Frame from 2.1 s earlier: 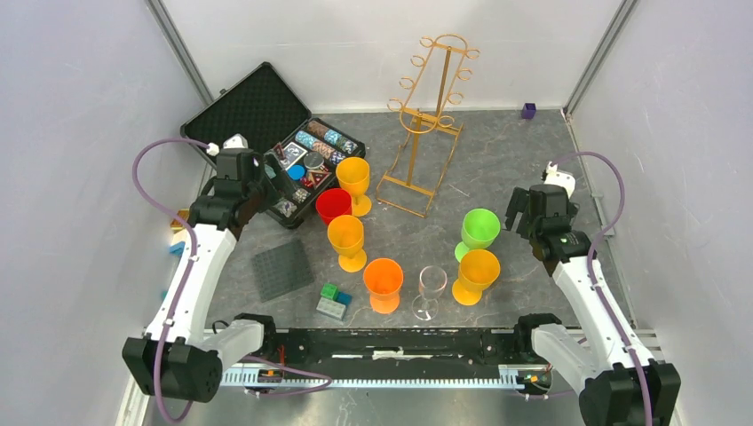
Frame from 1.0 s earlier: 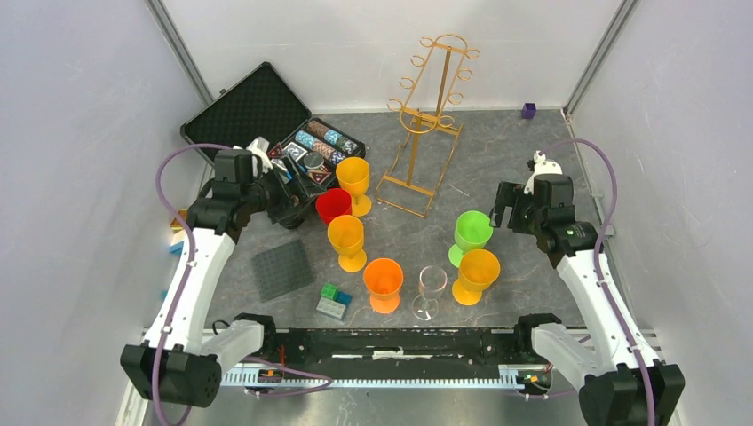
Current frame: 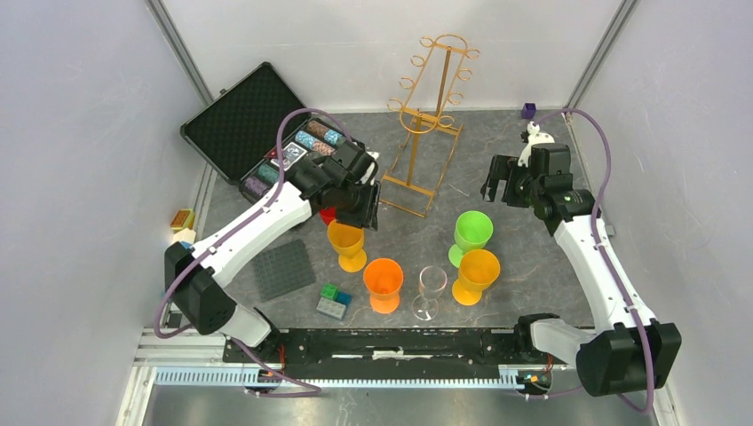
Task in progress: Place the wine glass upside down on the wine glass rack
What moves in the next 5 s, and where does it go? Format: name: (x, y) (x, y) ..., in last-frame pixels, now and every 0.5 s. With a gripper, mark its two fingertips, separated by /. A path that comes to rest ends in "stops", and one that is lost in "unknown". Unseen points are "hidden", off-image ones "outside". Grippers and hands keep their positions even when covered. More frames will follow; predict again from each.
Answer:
yellow wine glass: (347, 240) (350, 238) (359, 214) (375, 187) (395, 190) (404, 188) (419, 187) (435, 187) (407, 205) (380, 214) (403, 228)
robot's left gripper: (363, 225)/(375, 227) (362, 240)/(367, 242) (370, 209)/(370, 209) (384, 185)/(384, 185) (400, 185)/(400, 185) (405, 184)/(405, 184) (384, 187)/(403, 177) (360, 181)/(378, 169) (354, 186)/(373, 171) (348, 188)/(368, 172) (359, 184)/(375, 169)
robot's right gripper: (483, 190)/(516, 194) (481, 189)/(514, 193) (480, 179)/(513, 182) (464, 175)/(490, 177) (442, 191)/(454, 192) (433, 198)/(433, 198) (454, 182)/(454, 182) (478, 175)/(478, 175) (445, 178)/(445, 178) (413, 170)/(413, 170) (419, 197)/(419, 197)

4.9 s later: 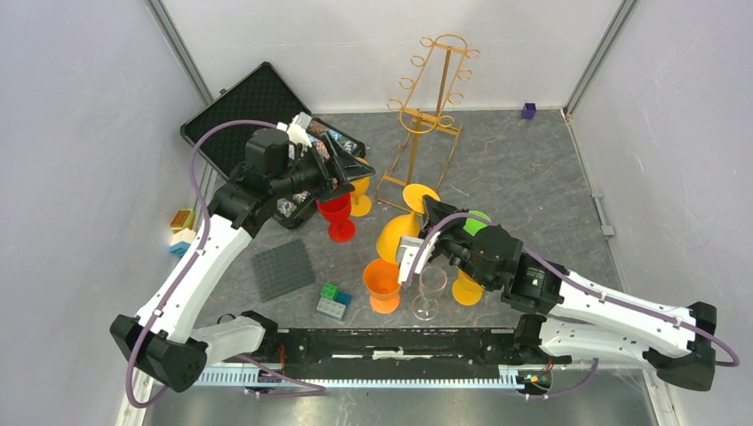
yellow wine glass: (402, 228) (404, 221) (405, 217) (405, 216) (397, 206) (383, 186) (364, 173) (359, 176) (356, 181) stops
robot's left gripper: (355, 186)/(373, 171) (395, 179)/(406, 167) (411, 187)/(417, 180) (417, 189)/(417, 189) (414, 184)/(414, 184) (394, 164)/(394, 164) (372, 149)/(372, 149) (367, 152)/(367, 152) (365, 157)/(365, 157) (363, 162)/(363, 162) (362, 162)/(362, 162)
robot's right gripper: (421, 198)/(421, 198) (419, 195)/(419, 195) (418, 193)/(418, 193) (418, 194)/(418, 194) (416, 207)/(426, 179) (411, 206)/(430, 169) (424, 187)/(452, 154) (435, 158)/(466, 142) (438, 137)/(456, 144) (431, 115)/(436, 126) (425, 122)/(426, 124)

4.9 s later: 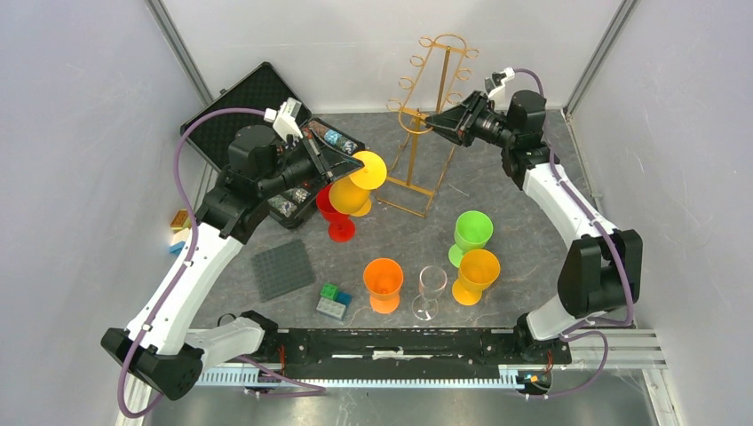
yellow wine glass: (354, 186) (353, 186) (353, 185) (352, 184) (351, 183) (350, 182) (350, 182) (351, 177) (351, 159) (353, 140) (360, 117)
gold wire glass rack: (426, 126) (415, 126) (407, 128) (409, 130) (411, 134) stops
robot's left gripper: (362, 163)/(362, 163) (361, 162)/(361, 162) (362, 160)/(362, 160) (361, 159)/(361, 159) (360, 159)/(360, 159) (359, 158)/(359, 158) (358, 157)/(358, 157) (359, 151)/(359, 151) (356, 137)/(356, 137) (350, 111)/(350, 111) (351, 81)/(351, 81)
robot's right gripper: (425, 121)/(427, 125) (420, 125)/(421, 127) (422, 139)/(423, 141) (429, 145)/(430, 146) (435, 143)/(445, 155) (449, 134)/(462, 146) (468, 121)/(484, 133) (487, 142)/(515, 148) (507, 185)/(542, 188) (512, 184)/(548, 187) (508, 182)/(543, 185)

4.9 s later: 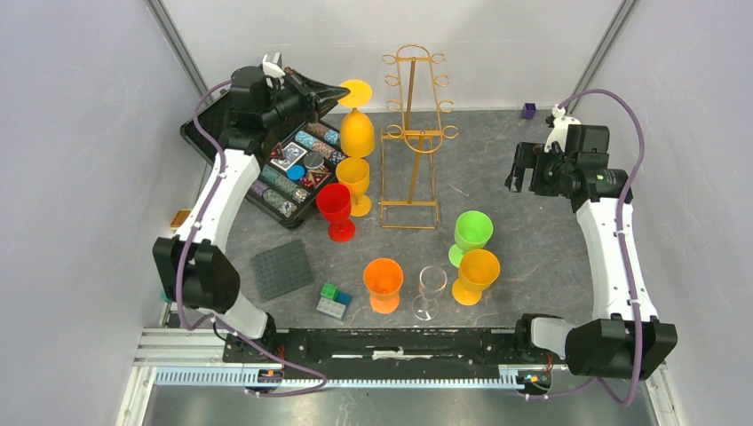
yellow wine glass: (356, 124) (372, 94) (379, 84) (379, 84) (382, 82) (383, 81) (385, 80) (386, 81) (385, 84) (384, 87) (390, 86)
robot's left gripper: (348, 91)/(348, 91) (358, 61)/(358, 61) (367, 47)/(367, 47) (369, 54)/(369, 54) (373, 51)/(373, 51) (377, 52)/(377, 52) (377, 49)/(377, 49) (381, 50)/(381, 50) (384, 54)/(384, 54) (381, 62)/(385, 47) (367, 78)/(374, 62)
robot's right gripper: (508, 182)/(543, 185) (508, 182)/(543, 185) (508, 181)/(543, 184) (504, 182)/(538, 185) (503, 184)/(536, 187) (500, 184)/(533, 187) stops

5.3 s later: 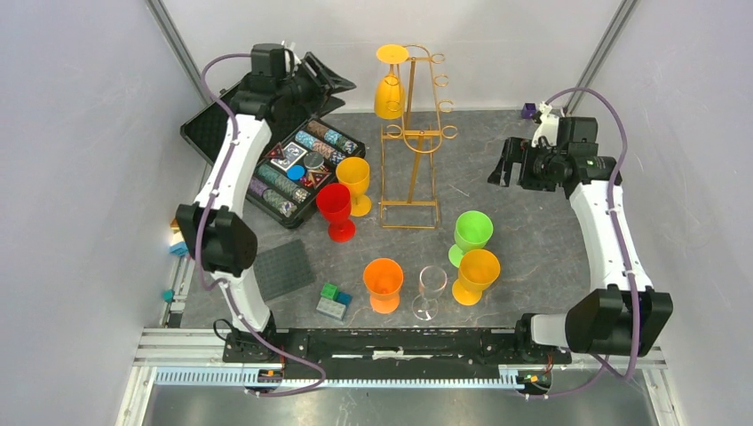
yellow wine glass: (354, 184) (354, 184) (354, 184) (354, 184) (350, 187) (345, 175) (332, 150) (317, 115) (332, 98) (379, 102) (391, 104)
robot's left gripper: (345, 102)/(355, 87) (334, 170)/(345, 158) (342, 169)/(356, 161) (361, 180)/(378, 176) (365, 184)/(371, 183) (365, 180)/(365, 180) (348, 150)/(348, 150) (323, 117)/(323, 117) (328, 97)/(328, 97) (367, 100)/(367, 100) (375, 100)/(375, 100)
robot's right gripper: (490, 179)/(520, 183) (480, 182)/(508, 185) (477, 182)/(505, 186) (475, 187)/(502, 191) (474, 189)/(501, 194) (474, 189)/(500, 193) (474, 187)/(501, 192) (475, 185)/(502, 190) (480, 157)/(507, 163) (476, 120)/(499, 121) (437, 116)/(456, 110)

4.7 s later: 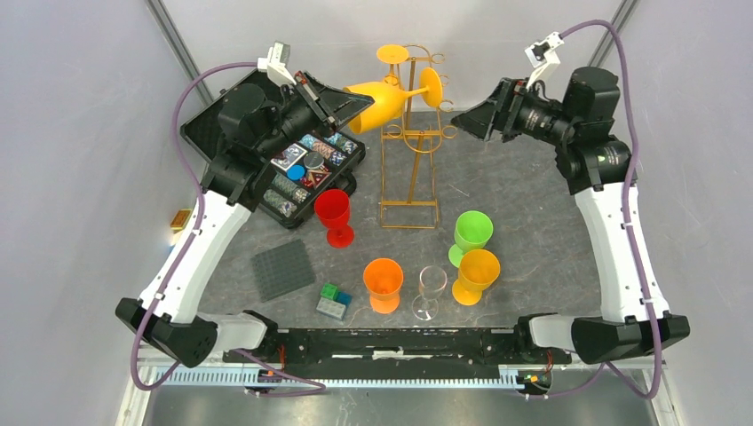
yellow wine glass: (388, 102) (392, 105) (397, 103) (409, 101) (418, 115) (410, 148) (390, 185) (379, 213) (382, 218) (387, 210) (389, 205)
robot's left gripper: (373, 99)/(373, 99) (378, 103)/(378, 103) (383, 103)/(383, 103) (380, 110)/(386, 96) (354, 113)/(361, 97) (343, 130)/(356, 113) (341, 144)/(355, 127) (341, 162)/(356, 143) (350, 179)/(363, 161) (373, 185)/(380, 170) (386, 182)/(386, 182)
robot's right gripper: (453, 119)/(472, 115) (435, 105)/(452, 101) (439, 104)/(439, 104) (458, 92)/(458, 92) (473, 100)/(473, 100) (453, 112)/(453, 112) (424, 131)/(424, 131) (384, 179)/(384, 179) (387, 195)/(387, 195) (391, 189)/(391, 189) (394, 186)/(394, 186)

